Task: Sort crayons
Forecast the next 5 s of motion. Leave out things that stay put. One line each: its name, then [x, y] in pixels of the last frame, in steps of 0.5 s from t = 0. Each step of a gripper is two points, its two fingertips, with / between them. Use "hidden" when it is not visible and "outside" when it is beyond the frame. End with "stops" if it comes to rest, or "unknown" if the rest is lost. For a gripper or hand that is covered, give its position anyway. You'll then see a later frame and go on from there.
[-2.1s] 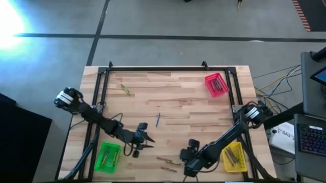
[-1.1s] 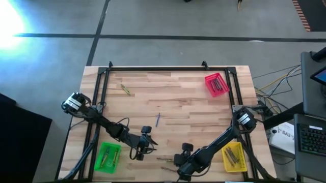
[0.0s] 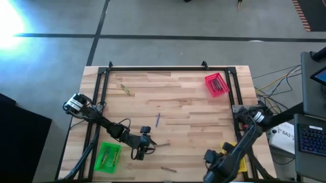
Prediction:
dark green crayon: [161, 145] [161, 141] [160, 138] [156, 139] [152, 139] [149, 140] hidden hidden hidden hidden hidden
green basket: [108, 158] [108, 158] [108, 158] [108, 158] [108, 158] [108, 158] [108, 158] [104, 163] stops
robot's left gripper: [156, 145]/[156, 149] [157, 143]/[157, 146] [158, 139]/[157, 145] [160, 135]/[160, 141] [160, 137]/[160, 137] [142, 138]/[142, 138] [118, 152]/[118, 153] [104, 154]/[105, 155] [103, 152]/[106, 157] [118, 122]/[121, 124] [119, 91]/[124, 92]
robot's right gripper: [223, 161]/[223, 161] [239, 163]/[239, 163] [237, 162]/[241, 160] [222, 154]/[225, 153] [209, 150]/[211, 149] [192, 135]/[194, 134] [189, 129]/[191, 127] [190, 133]/[192, 131] stops

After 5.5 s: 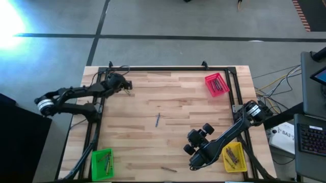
yellow crayon: [126, 91] [126, 90] [125, 89] [124, 95] [113, 112] [106, 123] [106, 123] [106, 123] hidden [106, 123] [106, 123]
robot's left gripper: [120, 83]/[126, 82] [122, 88]/[128, 88] [127, 87]/[129, 87] [132, 88]/[132, 88] [135, 89]/[135, 89] [142, 91]/[144, 93] [145, 96]/[147, 97] [145, 103]/[145, 104] [135, 132]/[135, 132] [121, 147]/[121, 147] [105, 167]/[105, 168]

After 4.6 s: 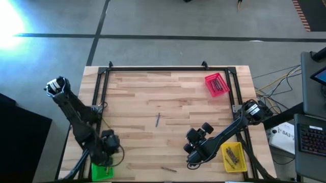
robot's left gripper: [118, 151]/[118, 151] [104, 169]/[104, 169] [99, 171]/[99, 171] [96, 171]/[96, 171] [95, 171]/[95, 171] [99, 156]/[99, 161] [107, 145]/[108, 150] [114, 132]/[115, 136] [118, 118]/[121, 124] [116, 118]/[120, 123] [114, 118]/[119, 121]

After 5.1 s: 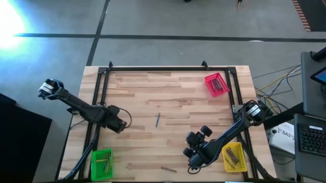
robot's left gripper: [112, 120]/[118, 123] [107, 125]/[113, 129] [115, 125]/[119, 129] [123, 126]/[125, 130] [111, 124]/[112, 127] [107, 123]/[106, 126] [108, 124]/[108, 126] [114, 126]/[114, 126] [133, 132]/[133, 132] [148, 133]/[148, 133] [152, 125]/[152, 125]
robot's right gripper: [190, 137]/[192, 135] [191, 138]/[193, 135] [191, 138]/[193, 135] [190, 138]/[193, 135] [191, 139]/[193, 136] [190, 139]/[193, 136] [191, 139]/[193, 136] [191, 140]/[193, 137] [189, 138]/[191, 135] [185, 137]/[188, 134] [175, 141]/[177, 138]

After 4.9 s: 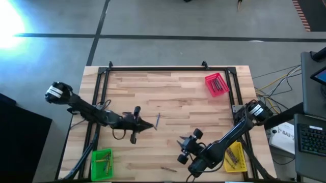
yellow crayon: [153, 126] [159, 132] [161, 144] [160, 147] [160, 149] hidden hidden hidden hidden hidden hidden
robot's left gripper: [153, 126]/[153, 126] [159, 132]/[159, 132] [161, 135]/[161, 135] [157, 131]/[157, 131] [148, 129]/[148, 129] [145, 131]/[145, 131] [147, 134]/[147, 134] [148, 133]/[148, 133] [148, 127]/[150, 131] [148, 125]/[151, 132] [155, 130]/[157, 138]
robot's right gripper: [178, 140]/[180, 137] [161, 142]/[163, 138] [161, 136]/[163, 132] [164, 141]/[166, 138] [158, 147]/[159, 144] [164, 143]/[164, 143] [192, 144]/[192, 144] [220, 152]/[220, 152] [231, 156]/[232, 155] [219, 150]/[223, 145] [182, 171]/[181, 163]

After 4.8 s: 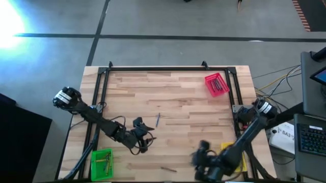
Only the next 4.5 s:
orange crayon: [169, 169] [169, 169] [169, 169] hidden [193, 143] hidden hidden hidden hidden hidden
robot's left gripper: [154, 129]/[156, 137] [156, 131]/[158, 139] [156, 129]/[158, 137] [155, 129]/[157, 137] [156, 125]/[158, 132] [156, 118]/[160, 124] [157, 116]/[160, 122] [156, 114]/[160, 119] [157, 116]/[158, 118] [163, 123]/[163, 123]
robot's right gripper: [190, 161]/[192, 154] [178, 171]/[177, 164] [173, 175]/[172, 168] [173, 167]/[173, 167] [195, 145]/[195, 145] [226, 156]/[226, 156] [235, 159]/[237, 157] [233, 156]/[238, 153] [228, 153]/[232, 150] [198, 142]/[202, 137]

